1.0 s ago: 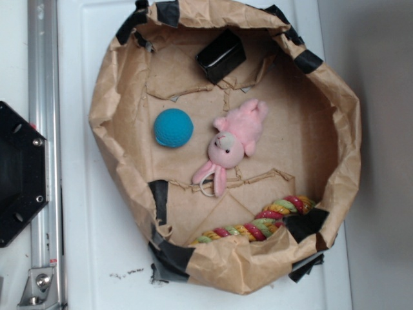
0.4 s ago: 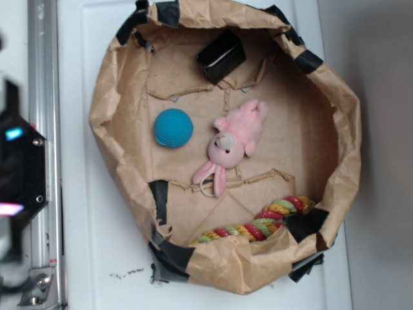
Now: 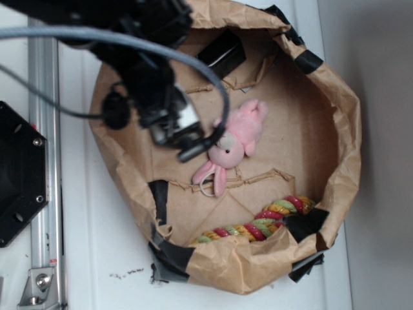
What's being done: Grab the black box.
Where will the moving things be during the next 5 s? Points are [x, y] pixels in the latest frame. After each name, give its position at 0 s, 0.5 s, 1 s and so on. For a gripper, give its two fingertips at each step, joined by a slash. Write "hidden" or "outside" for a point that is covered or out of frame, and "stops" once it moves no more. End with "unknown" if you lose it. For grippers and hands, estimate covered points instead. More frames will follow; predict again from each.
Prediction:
robot's right gripper: [156, 26]/[188, 87] [187, 66]/[237, 105] [172, 39]/[222, 70] [163, 25]/[207, 61] [163, 24]/[208, 61] [175, 27]/[218, 62] [169, 35]/[212, 74] [163, 29]/[208, 65] [188, 20]/[227, 56] [204, 26]/[233, 56] [199, 29]/[223, 53]

